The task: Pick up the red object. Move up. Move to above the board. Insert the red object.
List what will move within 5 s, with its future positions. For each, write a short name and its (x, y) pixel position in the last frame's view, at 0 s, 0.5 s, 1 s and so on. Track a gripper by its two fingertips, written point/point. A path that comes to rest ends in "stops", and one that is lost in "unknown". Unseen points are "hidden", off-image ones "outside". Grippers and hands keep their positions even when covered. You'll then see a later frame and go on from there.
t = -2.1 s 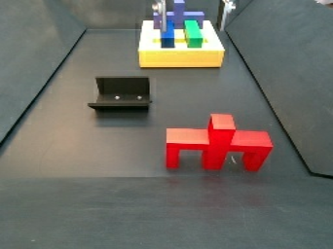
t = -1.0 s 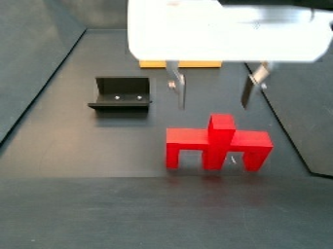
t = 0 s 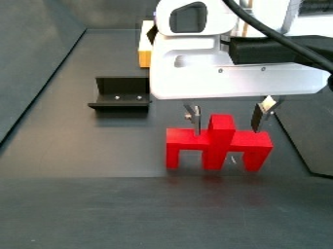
red three-legged block: (219, 143) (219, 143) (219, 143) (222, 143) (226, 141) (228, 140) (229, 139) (239, 113) (261, 48) (259, 4) (215, 1)
gripper: (196, 129)/(251, 127) (198, 131)/(252, 129) (199, 135)/(254, 133) (197, 133)/(252, 131) (209, 129)/(234, 129) (215, 131)/(240, 130) (214, 130)/(239, 129) (215, 117)/(241, 117) (241, 37)/(277, 36) outside outside

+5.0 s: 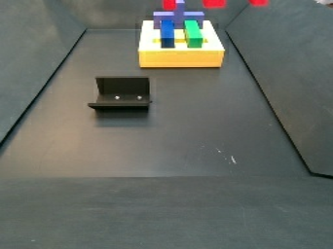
red three-legged block: (215, 1) hidden hidden hidden hidden hidden (182, 1) (179, 4) (179, 6) (179, 9) (179, 10)
gripper: outside outside outside outside outside outside outside outside outside outside outside/(185, 0)

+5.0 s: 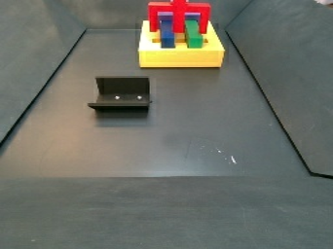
red three-legged block: (179, 10) (180, 10) (182, 14) (183, 17) (183, 19) (182, 22) stops
gripper: outside/(185, 0) outside (174, 4)/(189, 4) (175, 8)/(189, 8) (175, 10)/(189, 10) (174, 12)/(188, 12) (173, 12)/(187, 12) (175, 12)/(189, 13) (175, 12)/(189, 12) (175, 12)/(189, 12) (172, 12)/(186, 12)

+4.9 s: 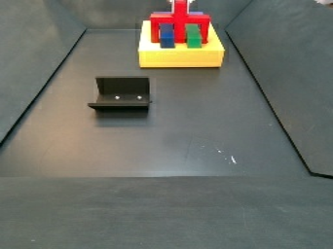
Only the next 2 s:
gripper: (172, 12)/(186, 12) (174, 12)/(188, 12) (174, 12)/(188, 12) (172, 13)/(186, 13) (175, 18)/(189, 18)

